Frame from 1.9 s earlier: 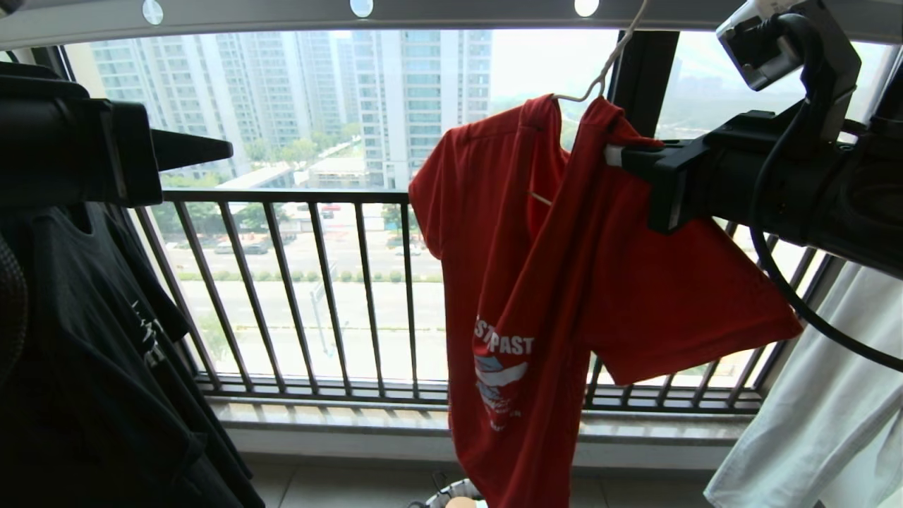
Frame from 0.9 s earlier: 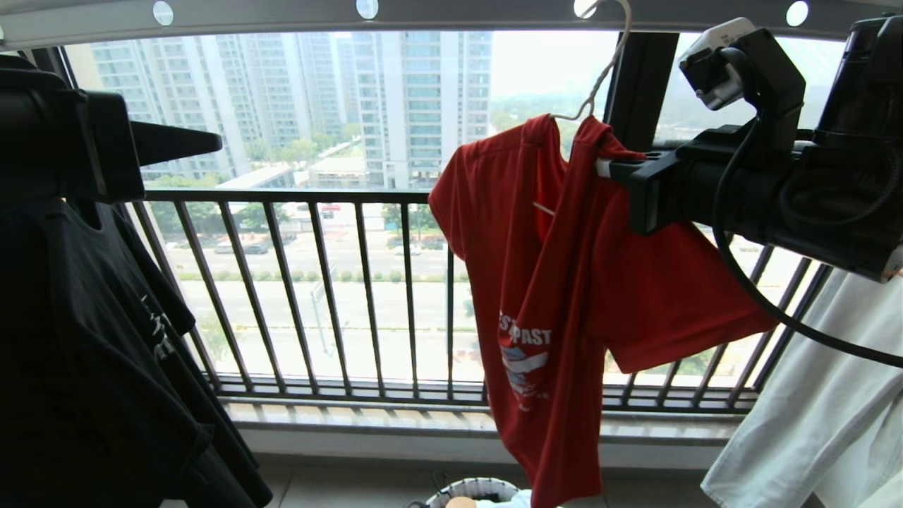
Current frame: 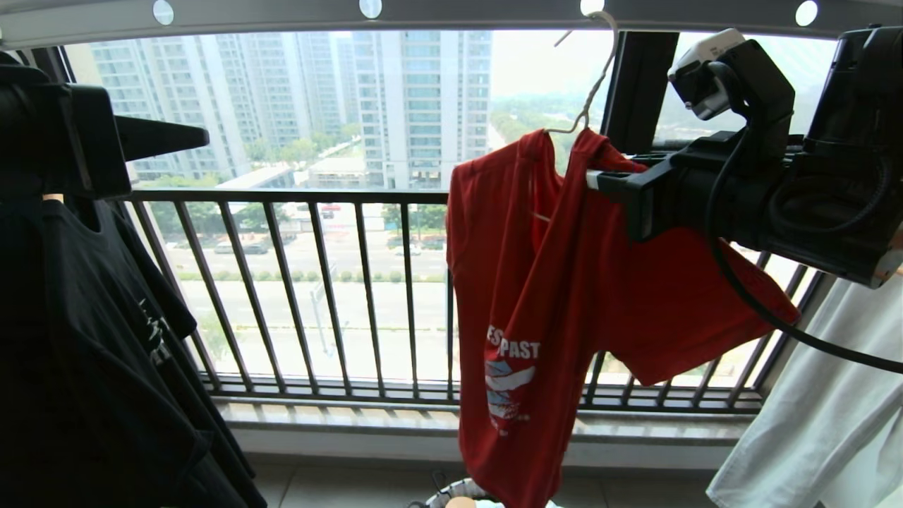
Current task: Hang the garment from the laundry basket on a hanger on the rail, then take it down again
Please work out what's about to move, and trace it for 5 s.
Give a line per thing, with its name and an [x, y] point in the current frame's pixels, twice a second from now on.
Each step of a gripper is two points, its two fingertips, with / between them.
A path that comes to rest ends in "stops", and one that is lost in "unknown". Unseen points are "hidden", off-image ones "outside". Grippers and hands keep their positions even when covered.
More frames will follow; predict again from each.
red printed T-shirt: [590, 308] [584, 308] [576, 313] [565, 310] [576, 309] [583, 309] [579, 312] [573, 317] [573, 324] [573, 326] [589, 330]
robot's left gripper: [205, 134]/[209, 134] [205, 133]/[208, 133] [201, 131]/[204, 131] [197, 130]/[200, 130] [196, 129]/[199, 129] [196, 129]/[199, 129] [196, 129]/[199, 129] [194, 128]/[197, 128] [190, 125]/[194, 125] stops
robot's right gripper: [593, 180]/[616, 168] [599, 225]/[655, 192] [632, 275]/[700, 231] [642, 314]/[712, 264] [669, 315]/[705, 288] [689, 319]/[691, 317] [692, 363]/[694, 361] [694, 398]/[697, 396] [694, 425]/[696, 422] [694, 436]/[696, 433] [706, 429]/[708, 426]

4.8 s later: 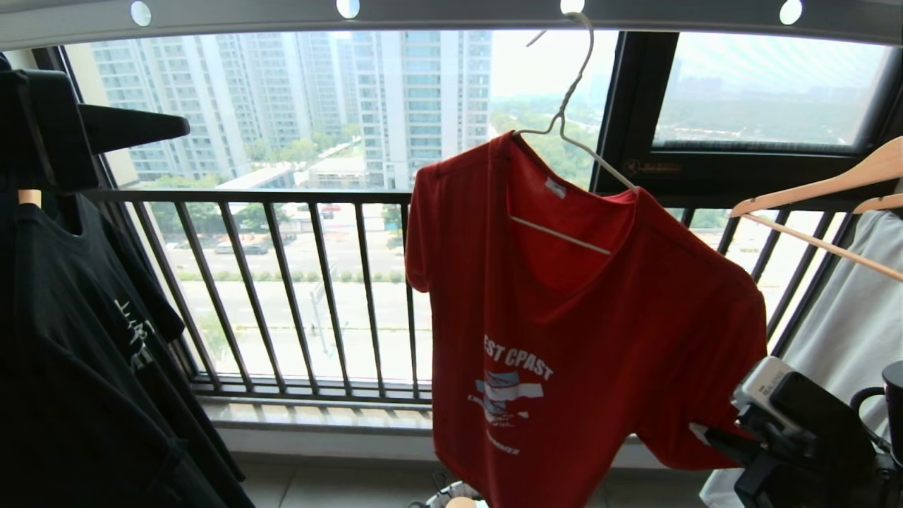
red printed T-shirt: [573, 326] [614, 337] [650, 346] [660, 352] [629, 349] [579, 339] [606, 341] [619, 344] [626, 347] stops
white wire hanger: [564, 185] [585, 188] [604, 191] [613, 197] [599, 199] [568, 192] [579, 191] [587, 193] [594, 197] stops
robot's left gripper: [185, 123]/[189, 123] [187, 124]/[191, 124] [187, 123]/[190, 123] [199, 130]/[202, 130] [200, 131]/[203, 131] [193, 126]/[196, 127] [208, 133]/[211, 133] [218, 138]/[221, 138] [220, 139]/[223, 140] [221, 140]/[224, 140] [228, 143]/[231, 143]
robot's right gripper: [696, 429]/[698, 426] [747, 457]/[750, 454] [776, 491]/[808, 448] outside/[853, 467] outside/[877, 466] outside [852, 272]/[853, 271] [720, 170]/[745, 152] [600, 142]/[655, 115] [548, 143]/[616, 117] [562, 134]/[578, 128]

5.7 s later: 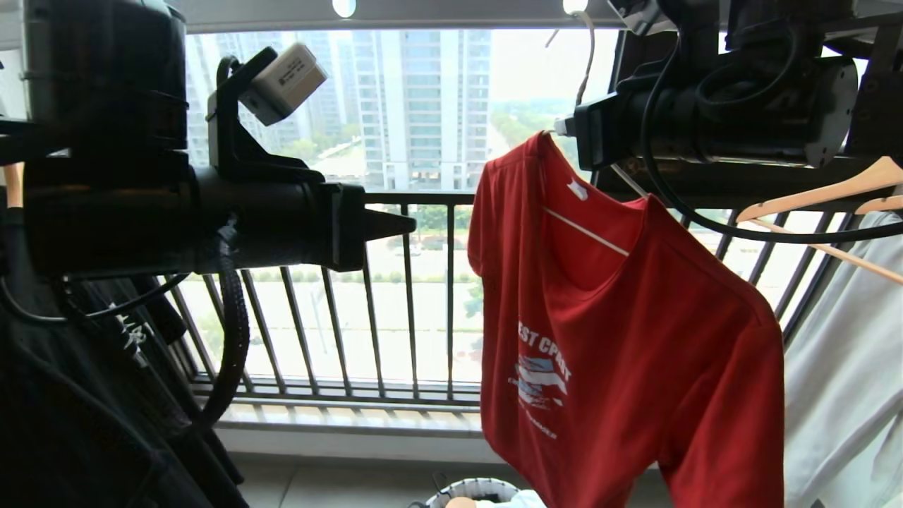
robot's left gripper: [410, 218]/[415, 218] [466, 223]/[511, 219] [479, 202]/[542, 200] [471, 183]/[536, 189] [474, 196]/[543, 204] [485, 167]/[560, 171] [495, 162]/[546, 165] [507, 174]/[510, 175] [505, 123]/[508, 123] [499, 127]/[502, 127] [494, 141]/[497, 141]

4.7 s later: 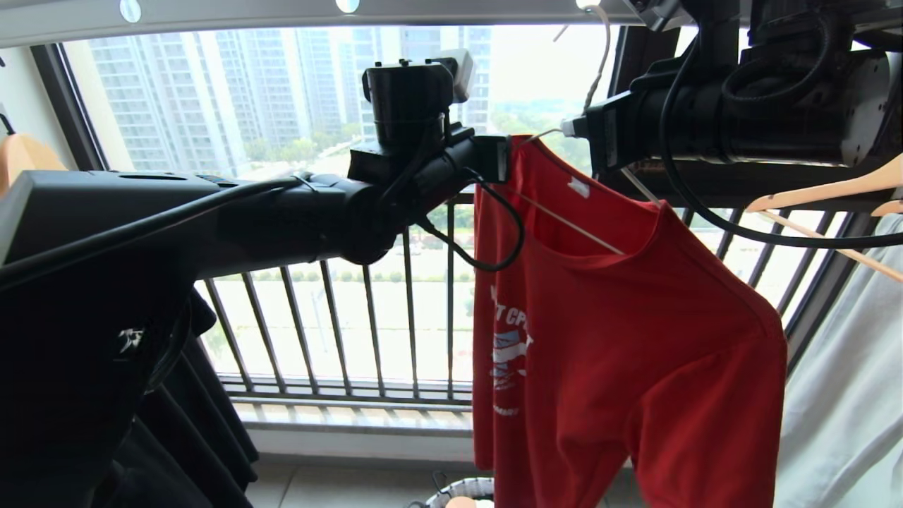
red printed T-shirt: [622, 336] [616, 336] [620, 339] [622, 341] [624, 341] [624, 341] [620, 340] [611, 340] [605, 340] [611, 342] [616, 344]
robot's left gripper: [495, 134]/[498, 135] [494, 143]/[496, 143] [494, 146]/[496, 146] [481, 160]/[484, 160] [462, 153]/[505, 155] [429, 212]/[473, 220] [370, 227]/[373, 228] [334, 210]/[337, 210] [319, 252]/[322, 253] [213, 319]/[216, 320] outside
robot's right gripper: [570, 138]/[572, 137] [570, 139]/[573, 138] [570, 140]/[572, 139] [569, 144]/[572, 143] [569, 145]/[572, 144] [569, 146]/[572, 144] [563, 153]/[574, 148] [560, 170]/[608, 147] [688, 162]/[735, 136] outside outside

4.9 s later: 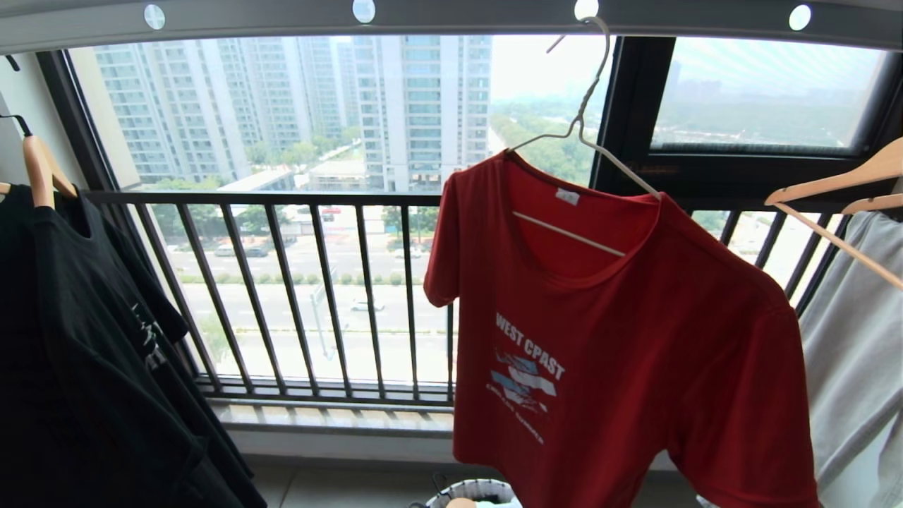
red printed T-shirt: [615, 343] [620, 346] [610, 341] [599, 335] [596, 333] [590, 332] [598, 335] [606, 338] [600, 336] [590, 333] [589, 332]

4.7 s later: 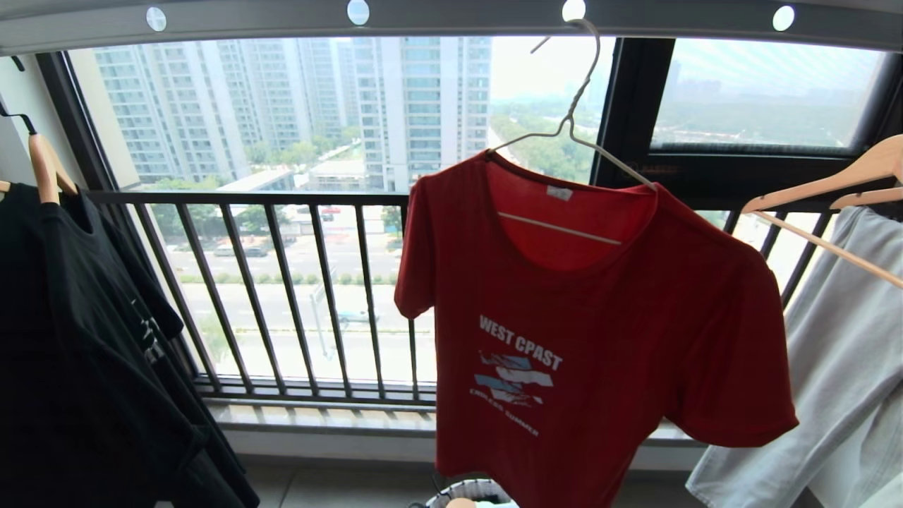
red printed T-shirt: [587, 332] [590, 332] [595, 334] [609, 338] [605, 337] [597, 335] [600, 334] [606, 336] [612, 338] [615, 342] [595, 335]
white wire hanger: [571, 181] [575, 181] [581, 183] [589, 185] [584, 185] [577, 183] [578, 181] [585, 182] [592, 184] [594, 186] [578, 182]
robot's right gripper: outside outside outside [881, 228]/[882, 227] [774, 170]/[777, 168] [648, 129]/[686, 120] [559, 125]/[616, 114] [534, 123]/[596, 105] [531, 133]/[594, 114] [537, 139]/[599, 121] [533, 152]/[594, 133]

